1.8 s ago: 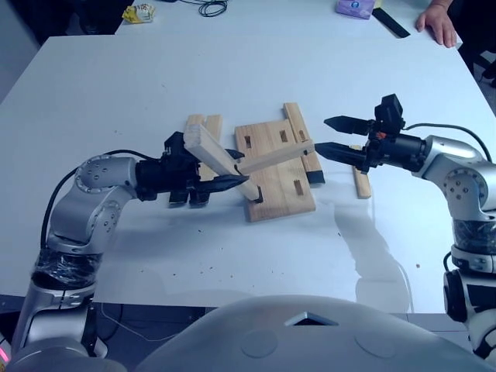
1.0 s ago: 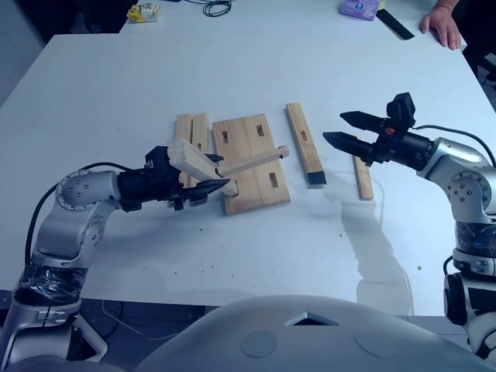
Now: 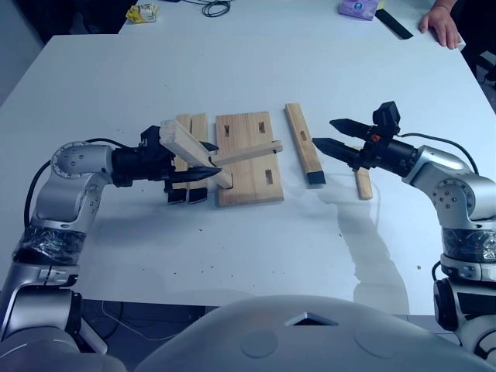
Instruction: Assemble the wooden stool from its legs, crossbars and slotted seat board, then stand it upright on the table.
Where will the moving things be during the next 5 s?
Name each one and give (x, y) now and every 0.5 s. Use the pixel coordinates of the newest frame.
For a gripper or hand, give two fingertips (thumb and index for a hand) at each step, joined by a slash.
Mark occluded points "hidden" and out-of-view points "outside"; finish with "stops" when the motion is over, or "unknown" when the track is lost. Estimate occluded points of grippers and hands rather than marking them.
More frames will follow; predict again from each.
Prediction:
wooden stool leg: (198, 155) (197, 161) (197, 165) stops
wooden stool leg: (181, 158) (178, 159) (177, 159) (179, 158) (179, 158) (176, 158) (173, 159) (164, 158) (149, 157) (141, 72) (170, 32)
left gripper: (222, 170)/(219, 148) (207, 175)/(199, 149) (191, 176)/(176, 152) (178, 166)/(151, 159) (181, 170)/(156, 165) (184, 171)/(159, 167) (184, 173)/(160, 169) (177, 170)/(157, 167) (157, 163)/(141, 161) (152, 54)/(128, 54) (188, 4)/(163, 4)
right gripper: (312, 139)/(329, 122) (317, 136)/(338, 119) (325, 128)/(350, 115) (338, 108)/(368, 104) (333, 105)/(362, 103) (332, 111)/(362, 109) (331, 111)/(361, 110) (332, 112)/(361, 112) (336, 119)/(366, 122) (338, 73)/(365, 73) (296, 22)/(325, 21)

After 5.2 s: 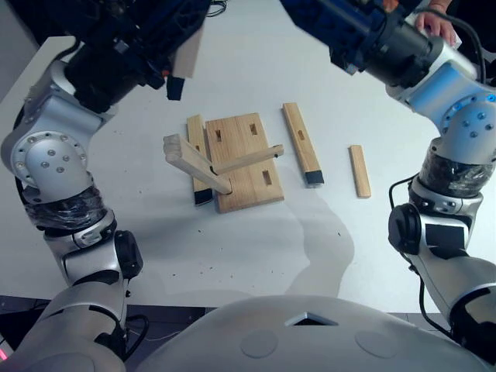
wooden stool leg: (192, 28) (223, 40) (241, 40) (243, 39) (243, 56) (251, 59) (267, 49) (288, 24) (325, 27) (343, 56) (326, 85)
left gripper: (214, 0)/(190, 0) (244, 29)/(217, 2) (258, 39)/(234, 7) (261, 36)/(237, 5) (256, 66)/(236, 33) (262, 74)/(244, 40) (236, 60)/(213, 33) (159, 17)/(122, 9) (125, 60)/(91, 56) (176, 159)/(153, 146) (222, 196)/(201, 177)
right gripper: (267, 0)/(298, 0) (263, 0)/(298, 0) (248, 0)/(279, 0) (248, 0)/(279, 0) (237, 0)/(263, 0) (241, 2)/(262, 0) (261, 5)/(274, 0) (291, 1)/(305, 0) (312, 21)/(326, 7) (314, 65)/(325, 43) (297, 101)/(304, 81)

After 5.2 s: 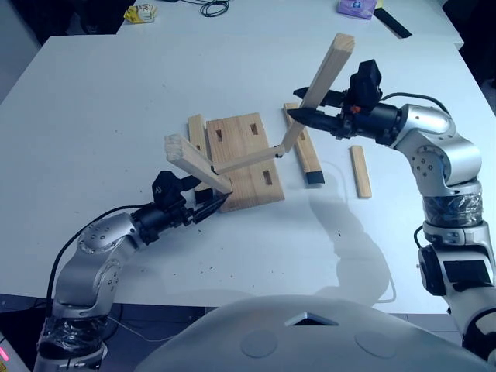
slotted wooden seat board: (245, 161) (244, 161) (241, 158) (241, 158) (239, 159) (243, 165) (248, 166) (250, 164) (252, 162) (251, 157) (249, 151)
wooden stool leg: (197, 165) (194, 163) (188, 157) (187, 156) (186, 157) (188, 166) (197, 167) (201, 163) (203, 158) (201, 150) (197, 141)
short wooden crossbar: (248, 159) (246, 158) (238, 155) (237, 155) (236, 157) (240, 167) (248, 168) (252, 165) (253, 162) (250, 155) (246, 147)
wooden stool leg: (316, 95) (307, 119) (301, 133) (291, 138) (295, 150) (304, 157) (304, 155) (303, 153) (302, 152) (297, 146) (291, 140)
left gripper: (229, 195)/(208, 175) (228, 190)/(209, 172) (218, 186)/(201, 167) (214, 185)/(198, 164) (207, 184)/(190, 163) (202, 185)/(184, 164) (203, 181)/(180, 157) (202, 173)/(179, 147) (201, 165)/(177, 138) (218, 133)/(198, 114) (239, 95)/(224, 87)
right gripper: (287, 112)/(293, 92) (281, 137)/(284, 116) (276, 150)/(278, 127) (267, 154)/(270, 132) (271, 164)/(273, 142) (280, 174)/(279, 152) (280, 174)/(279, 152) (279, 173)/(278, 150) (279, 172)/(278, 149) (275, 165)/(274, 143) (269, 157)/(270, 136)
human hand: outside outside (419, 9)/(412, 26) (419, 16)/(413, 28) (425, 15)/(422, 29) (420, 17)/(431, 32) (416, 19)/(432, 33) stops

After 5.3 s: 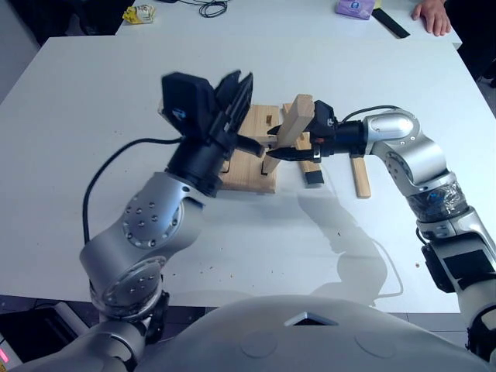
slotted wooden seat board: (248, 147) (248, 147) (248, 146) (247, 146) (249, 145) (258, 143) (259, 143) (258, 143) (259, 143) (254, 145) (250, 142)
wooden stool leg: (195, 136) (195, 135) (195, 135) (196, 133) (197, 133) (209, 131) (211, 131) (212, 131) (215, 133) (210, 136) (203, 132)
short wooden crossbar: (243, 142) (243, 142) (242, 142) (242, 142) (244, 141) (255, 139) (257, 139) (257, 139) (260, 139) (255, 142) (248, 139)
wooden stool leg: (287, 136) (286, 136) (285, 135) (285, 135) (287, 134) (298, 132) (299, 132) (298, 132) (302, 131) (297, 133) (290, 130)
left gripper: (252, 73)/(239, 71) (245, 80)/(242, 79) (231, 109)/(227, 107) (156, 12)/(149, 12) (102, 71)/(97, 70) (159, 118)/(155, 115) (148, 91)/(145, 89) (189, 96)/(185, 94) (193, 113)/(189, 110) (152, 85)/(148, 83) (118, 58)/(114, 57)
right gripper: (266, 153)/(267, 132) (265, 153)/(266, 133) (263, 153)/(265, 132) (263, 153)/(265, 132) (265, 152)/(267, 131) (275, 149)/(277, 129) (277, 149)/(278, 128) (277, 150)/(279, 129) (280, 150)/(281, 129) (276, 151)/(276, 131) (276, 154)/(277, 129)

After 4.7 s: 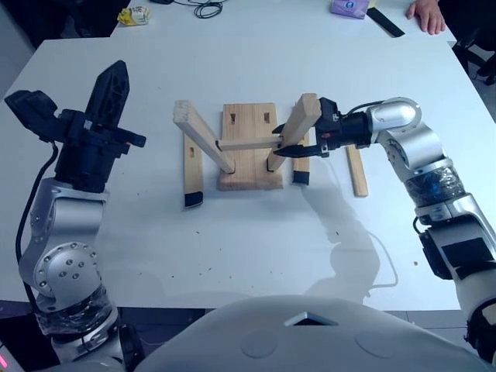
left gripper: (124, 63)/(120, 60) (118, 64)/(114, 62) (105, 55)/(101, 53) (91, 44)/(87, 43) (90, 46)/(87, 44) (95, 41)/(91, 40) outside outside (175, 40)/(171, 37) (105, 0)/(98, 0) (97, 86)/(93, 84)
right gripper: (273, 152)/(272, 132) (283, 159)/(286, 130) (301, 91)/(321, 65) (313, 21)/(346, 1) (301, 19)/(321, 7) outside outside outside (271, 49)/(275, 46) (312, 0)/(316, 0) (314, 104)/(315, 101)

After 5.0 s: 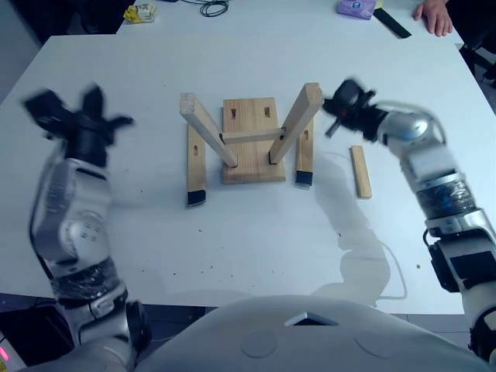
slotted wooden seat board: (252, 139) (254, 139) (253, 139) (251, 140) (255, 140) (260, 139) (249, 146) (242, 147) (237, 149) (240, 160) (248, 170)
wooden stool leg: (210, 131) (214, 129) (210, 129) (199, 122) (202, 119) (209, 120) (183, 107) (172, 101) (170, 99) (184, 98) (201, 96)
short wooden crossbar: (253, 136) (257, 134) (253, 133) (241, 135) (244, 133) (251, 133) (213, 132) (196, 130) (191, 129) (193, 131) (198, 132)
wooden stool leg: (296, 125) (300, 122) (296, 123) (282, 131) (284, 132) (292, 131) (241, 144) (217, 145) (205, 148) (190, 154) (175, 154)
wooden stool leg: (196, 160) (196, 160) (196, 160) (196, 160) (196, 160) (196, 160) (181, 158) (175, 158) stops
left gripper: (97, 86)/(93, 84) (219, 150)/(215, 147) (219, 157)/(216, 154) (206, 143)/(203, 141) (194, 131)/(192, 129) (222, 147)/(220, 145) (210, 136)/(207, 134) (201, 135)/(198, 132) (197, 145)/(194, 142) (200, 158)/(197, 155) (204, 158)/(201, 155)
right gripper: (314, 104)/(315, 101) (300, 139)/(301, 136) (284, 156)/(285, 153) (284, 165)/(285, 163) (294, 156)/(294, 154) (281, 138)/(282, 136) (252, 157)/(252, 154) (262, 137)/(263, 135) (275, 128)/(276, 126) (279, 159)/(279, 156) (282, 183)/(282, 181)

